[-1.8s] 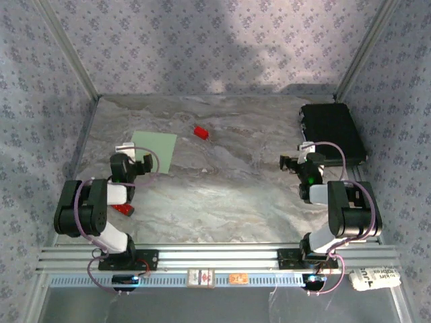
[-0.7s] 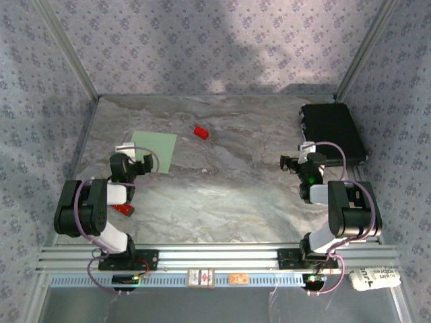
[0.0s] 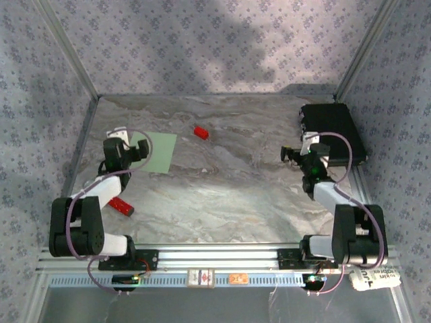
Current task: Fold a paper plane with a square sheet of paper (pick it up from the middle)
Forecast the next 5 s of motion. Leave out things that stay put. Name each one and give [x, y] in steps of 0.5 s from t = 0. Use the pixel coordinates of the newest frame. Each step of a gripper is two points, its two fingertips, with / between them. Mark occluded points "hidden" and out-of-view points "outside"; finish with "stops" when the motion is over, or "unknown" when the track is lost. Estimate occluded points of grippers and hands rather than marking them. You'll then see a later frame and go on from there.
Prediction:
light green square paper: [150, 151] [150, 151] [150, 151] [168, 167] [182, 180] [181, 182] [182, 183] [191, 184] [207, 187] stops
robot's left gripper: [118, 146]/[142, 142] [134, 142]/[153, 136] [153, 150]/[171, 144] [165, 164]/[184, 159] [185, 183]/[205, 177] [169, 171]/[190, 169] [176, 179]/[196, 176] [184, 180]/[203, 178] [203, 185]/[223, 181] [192, 177]/[214, 176] [192, 183]/[215, 185]
robot's right gripper: [287, 147]/[310, 148] [269, 144]/[287, 150] [247, 152]/[265, 157] [248, 156]/[267, 161] [252, 151]/[272, 156] [244, 157]/[263, 159] [238, 164]/[257, 166] [238, 165]/[257, 166] [249, 164]/[270, 166] [251, 165]/[271, 171] [251, 168]/[271, 174]

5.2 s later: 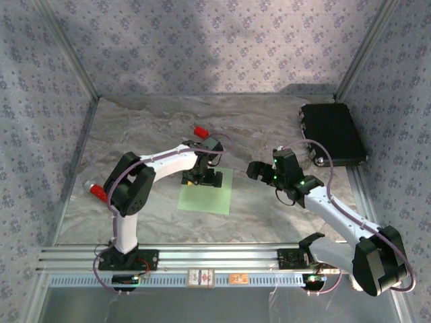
light green square paper: [206, 190] [206, 190] [206, 190] [206, 190] [206, 190] [206, 189] [208, 189] [213, 188] [221, 182] [230, 176] [230, 179]
robot's left gripper: [192, 184]/[215, 186] [194, 183]/[217, 186] [194, 185]/[216, 188] [194, 186]/[216, 189] [194, 186]/[216, 189] [194, 186]/[216, 189] [196, 186]/[214, 188] [207, 186]/[215, 186] [222, 173]/[228, 170] [224, 176]/[228, 171] [223, 180]/[228, 176]
robot's right gripper: [251, 169]/[272, 176] [251, 170]/[272, 177] [251, 171]/[272, 177] [252, 171]/[272, 178] [253, 172]/[273, 179] [254, 172]/[274, 179] [254, 171]/[274, 179] [256, 170]/[277, 178] [261, 165]/[281, 174] [255, 164]/[275, 172] [250, 167]/[269, 176]

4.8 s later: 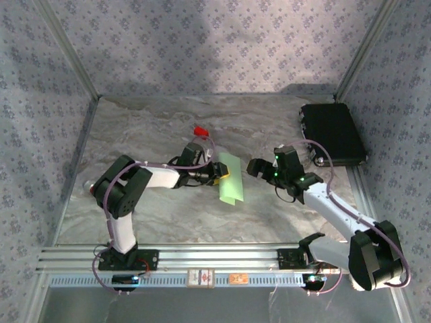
light green square paper: [231, 178] [229, 180] [227, 181] [225, 182] stops
robot's left gripper: [225, 178]/[229, 174] [221, 181]/[229, 176] [214, 181]/[225, 178] [212, 182]/[223, 179] [211, 182]/[222, 180] stops
robot's right gripper: [251, 167]/[270, 175] [249, 169]/[268, 177] [246, 170]/[265, 178] [243, 173]/[261, 180] [246, 167]/[265, 176] stops

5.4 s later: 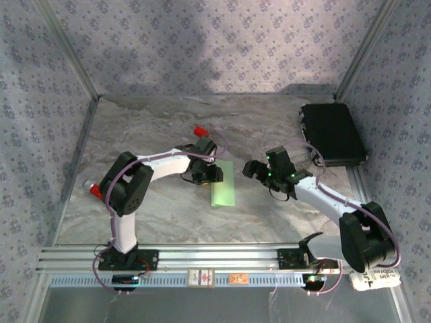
robot's left gripper: [209, 182]/[219, 181] [209, 182]/[219, 181] [209, 183]/[219, 181] [209, 183]/[219, 181] [209, 182]/[220, 180] [224, 172]/[224, 172] [223, 182]/[223, 182] [219, 186]/[219, 186] [219, 175]/[219, 175] [217, 178]/[217, 178] [215, 173]/[215, 173]
robot's right gripper: [247, 170]/[265, 180] [243, 177]/[248, 180] [232, 179]/[232, 179] [228, 180]/[228, 180] [230, 180]/[230, 180] stops

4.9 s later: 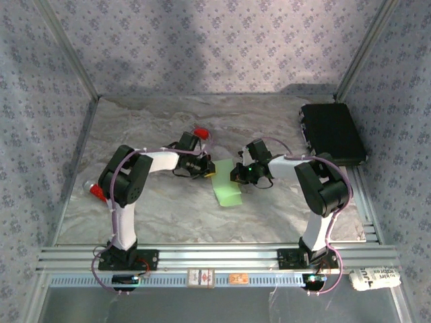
robot's left gripper: [215, 173]/[215, 173] [215, 172]/[215, 172] [214, 169]/[214, 169] [214, 167]/[214, 167] [214, 166]/[214, 166] [211, 162]/[211, 162] [208, 159]/[208, 159] [215, 162]/[215, 162] [223, 185]/[223, 185] [218, 194]/[219, 194] [219, 190]/[220, 189]

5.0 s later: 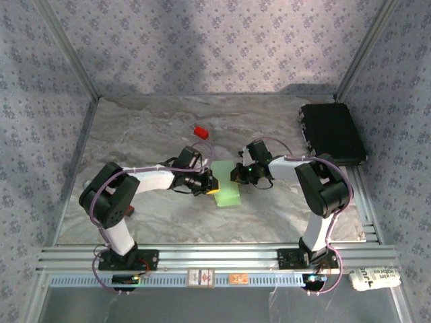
robot's left gripper: [219, 190]/[220, 189] [218, 200]/[219, 200] [218, 203]/[218, 202] [219, 204]/[220, 204] [217, 208]/[218, 208] [217, 199]/[218, 199] [218, 190]/[219, 190] [217, 192]/[218, 191] [222, 196]/[223, 195] [220, 198]/[221, 197] [223, 201]/[224, 201]

